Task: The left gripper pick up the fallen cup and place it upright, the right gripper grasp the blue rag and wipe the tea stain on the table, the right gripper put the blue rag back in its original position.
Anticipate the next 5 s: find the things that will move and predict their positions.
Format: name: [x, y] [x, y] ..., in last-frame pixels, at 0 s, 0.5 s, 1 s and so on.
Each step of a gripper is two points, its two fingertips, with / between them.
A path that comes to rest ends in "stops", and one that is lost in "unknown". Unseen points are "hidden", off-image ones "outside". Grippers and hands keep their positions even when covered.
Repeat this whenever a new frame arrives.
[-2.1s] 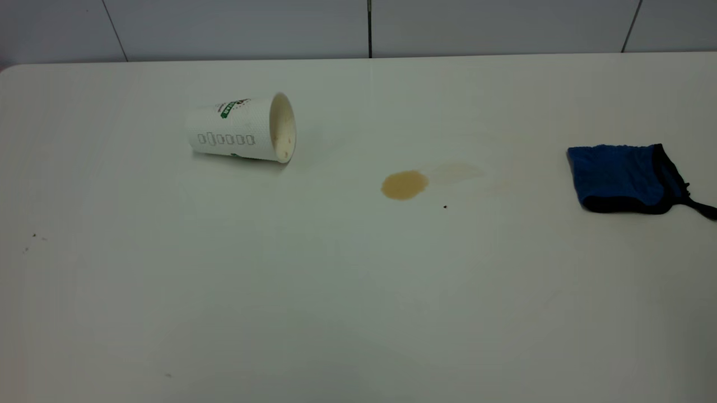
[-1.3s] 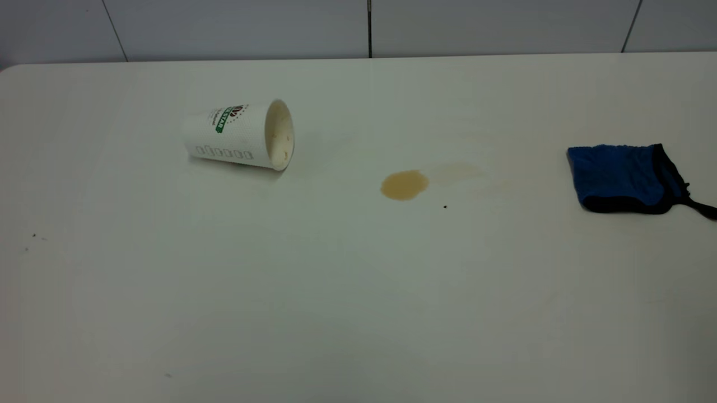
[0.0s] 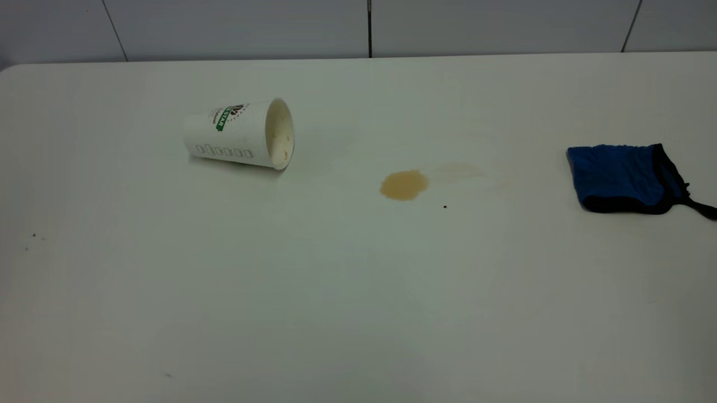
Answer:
white paper cup: [242, 134] [243, 132] [242, 133] [242, 132] [243, 131] [243, 131] [243, 130] [239, 131] [248, 115] [272, 83] [271, 93]
robot's left gripper: outside outside outside/[41, 19] [152, 44]/[188, 61] [235, 55]/[262, 72] [262, 101]/[285, 117] [256, 93]/[300, 123] [224, 94]/[265, 117] [225, 103]/[230, 107] [245, 3]/[246, 3] [231, 18]/[233, 18]

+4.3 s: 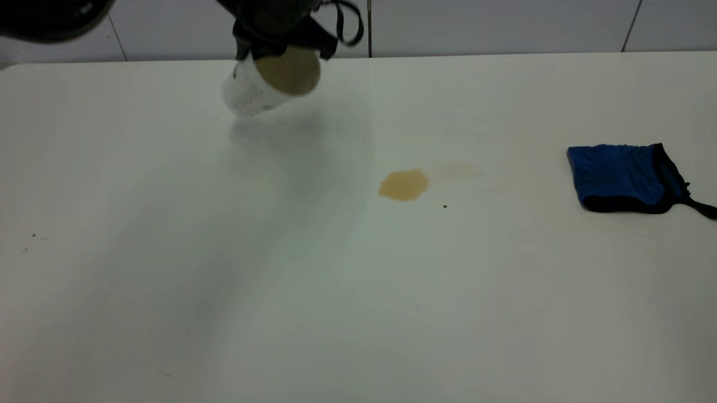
white paper cup: [272, 79] [271, 89] [270, 99] [276, 111] stops
robot's left gripper: [242, 56]/[243, 57] [231, 11]/[232, 11] [235, 70]/[243, 68] [246, 97]/[261, 94] [221, 39]/[254, 34] outside outside outside outside outside outside

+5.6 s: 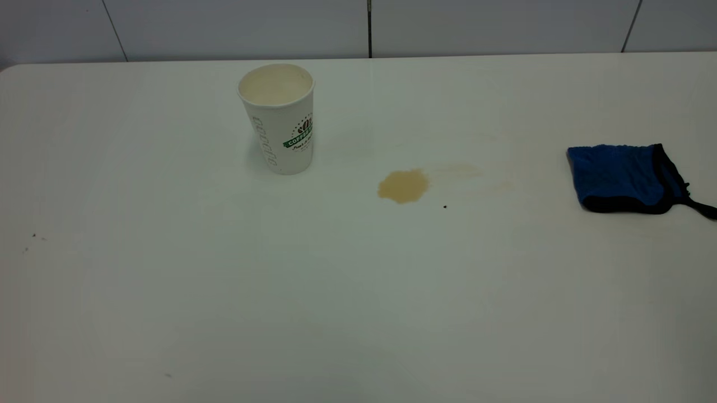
blue rag with black trim: [629, 180] [629, 180] [629, 180] [629, 180] [629, 180] [629, 180] [628, 180] [619, 180] [493, 207] [399, 202] [438, 166]
robot's right gripper: outside outside outside outside [682, 79]/outside [604, 140]/[659, 142] [588, 164]/[638, 164] [606, 171]/[615, 171] [477, 199]/[481, 198] [373, 206]/[377, 204] [416, 157]/[420, 156]

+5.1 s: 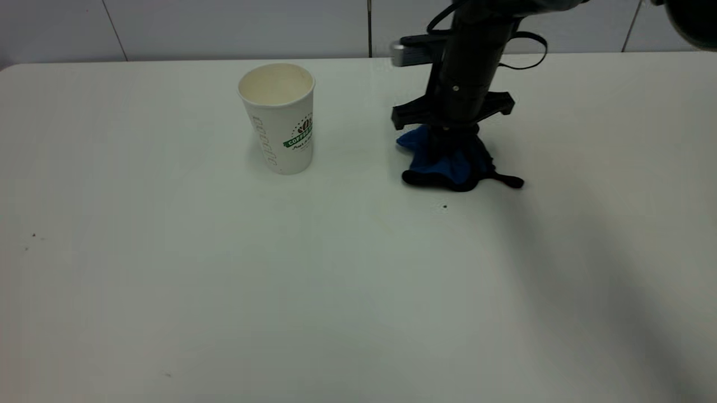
blue rag with black trim: [449, 159] [433, 168] [472, 169] [599, 160] [633, 166] stops
robot's right gripper: [432, 156]/[436, 155] [379, 185]/[383, 184] [462, 158]/[466, 158] [597, 154]/[603, 154] [592, 120]/[643, 120] [646, 37]/[711, 38] outside outside outside outside outside

